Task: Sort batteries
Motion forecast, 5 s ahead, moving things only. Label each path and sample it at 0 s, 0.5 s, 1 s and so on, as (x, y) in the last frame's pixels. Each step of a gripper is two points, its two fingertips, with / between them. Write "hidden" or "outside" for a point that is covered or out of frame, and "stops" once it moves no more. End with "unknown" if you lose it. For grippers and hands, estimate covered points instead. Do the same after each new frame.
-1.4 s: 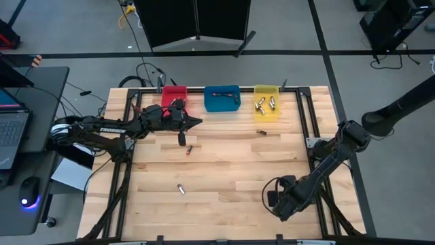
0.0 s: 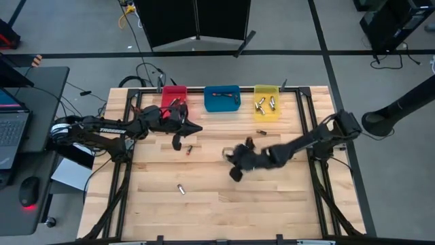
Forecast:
black cylindrical battery: (226, 156) (214, 138) (213, 138) (213, 138) (213, 139) (210, 129) hidden hidden hidden hidden (183, 103)
robot's left gripper: (202, 128)/(202, 128) (206, 133)/(205, 137) (210, 134)/(209, 140) (215, 135)/(214, 142) (218, 140)/(218, 143) (214, 129)/(214, 131) (192, 103)/(193, 105) (178, 97)/(179, 99) (179, 103)/(180, 104) (176, 95)/(180, 99) (175, 104)/(178, 108)
robot's right gripper: (231, 160)/(232, 159) (213, 141)/(214, 139) (212, 140)/(212, 138) (212, 142)/(212, 139) (212, 142)/(212, 140) (212, 141)/(213, 133) (219, 142)/(221, 135) (223, 144)/(223, 143) stops

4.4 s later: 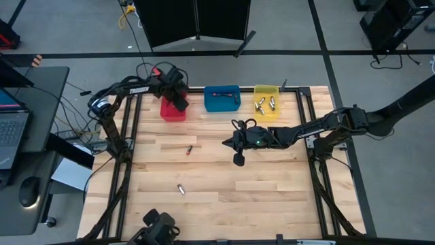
robot's left gripper: (178, 98)/(181, 101) (174, 97)/(178, 100) (178, 135)/(181, 138) (179, 142)/(183, 145) (179, 146)/(183, 150) (180, 160)/(180, 161) (181, 172)/(181, 172) (179, 182)/(176, 187) (181, 184)/(177, 190) (182, 184)/(177, 191) (180, 188)/(179, 190)

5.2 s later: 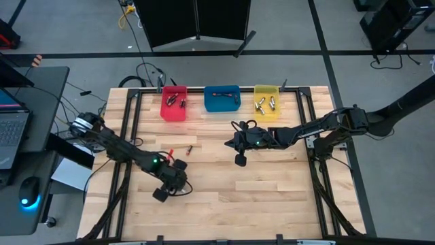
robot's left gripper: (179, 186)/(178, 188) (182, 178)/(182, 180) (189, 164)/(189, 165) (195, 155)/(195, 157) (201, 152)/(201, 153) (202, 152)/(202, 153) (205, 152)/(205, 154) (205, 151)/(205, 152) (205, 147)/(205, 151) stops
robot's right gripper: (225, 144)/(225, 144) (224, 146)/(224, 145) (215, 154)/(215, 154) (204, 156)/(204, 152) (203, 154)/(203, 146) (202, 152)/(203, 144) (202, 151)/(203, 144) (202, 149)/(203, 146) (203, 146)/(203, 144) (223, 118)/(225, 116) (259, 98)/(261, 97)

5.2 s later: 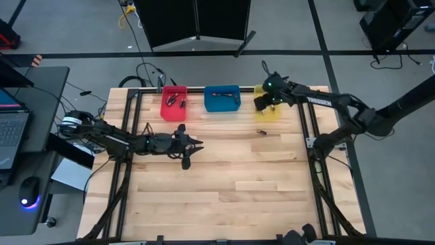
black and copper battery: (261, 132) (261, 132) (261, 132) (261, 132) (261, 132) (261, 132) (261, 132) (262, 132) (248, 141) (230, 152) (222, 158)
robot's left gripper: (203, 143)/(204, 148) (203, 143)/(204, 148) (203, 143)/(204, 148) (203, 143)/(204, 148) (203, 143)/(204, 148) (203, 143)/(204, 148) (203, 143)/(204, 148) (203, 143)/(204, 148) (204, 147)/(204, 151) (207, 148)/(207, 154) (217, 155)/(217, 163)
robot's right gripper: (263, 100)/(265, 99) (267, 102)/(269, 101) (264, 100)/(268, 99) (257, 104)/(258, 103) (256, 133)/(256, 132) (261, 136)/(264, 131) (263, 135)/(266, 129) (263, 135)/(264, 133) (251, 143)/(252, 141) (234, 155)/(234, 153) (224, 161)/(225, 159)

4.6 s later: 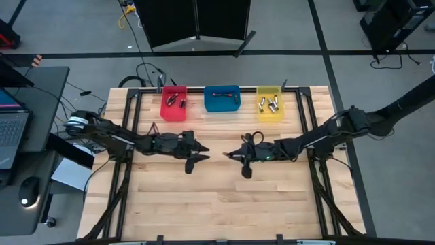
robot's left gripper: (209, 150)/(210, 156) (218, 155)/(218, 163) (222, 158)/(222, 166) (223, 159)/(223, 162) (223, 158)/(223, 160) (211, 140)/(212, 142) (181, 114)/(182, 115) (175, 103)/(176, 104) (177, 99)/(178, 100) (175, 100)/(177, 102) (173, 96)/(177, 98)
robot's right gripper: (231, 157)/(231, 154) (224, 161)/(225, 159) stops

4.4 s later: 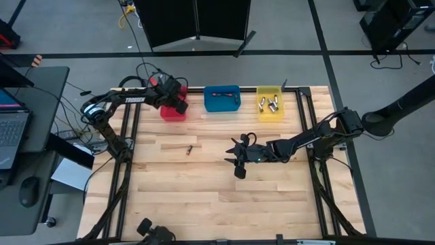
robot's left gripper: (175, 99)/(177, 101) (174, 98)/(177, 100) (174, 99)/(177, 102) (183, 125)/(185, 128) (181, 140)/(181, 140) (182, 156)/(183, 157) (183, 154)/(187, 158) (182, 150)/(187, 156) (184, 150)/(190, 155) (185, 148)/(190, 153) (187, 150)/(188, 151)

